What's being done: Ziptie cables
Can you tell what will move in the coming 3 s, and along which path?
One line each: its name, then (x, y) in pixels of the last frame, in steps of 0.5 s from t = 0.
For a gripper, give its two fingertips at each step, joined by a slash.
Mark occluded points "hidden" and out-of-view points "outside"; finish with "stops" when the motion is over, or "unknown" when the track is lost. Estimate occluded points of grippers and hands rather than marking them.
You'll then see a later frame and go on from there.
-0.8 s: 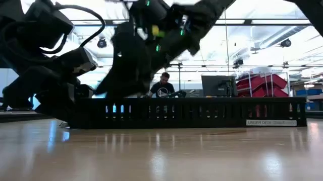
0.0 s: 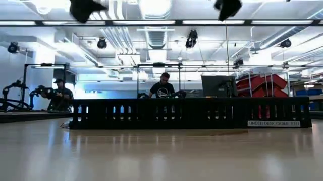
left gripper: (107, 9)/(84, 22) (102, 26)/(85, 38) (96, 43)/(86, 55) (91, 58)/(87, 69) (92, 61)/(88, 72) (92, 67)/(88, 76) (92, 70)/(88, 79)
right gripper: (221, 21)/(215, 7) (232, 22)/(234, 8) (242, 23)/(252, 10) (251, 29)/(265, 17) (249, 52)/(250, 49) (249, 55)/(250, 53) (249, 55)/(250, 53)

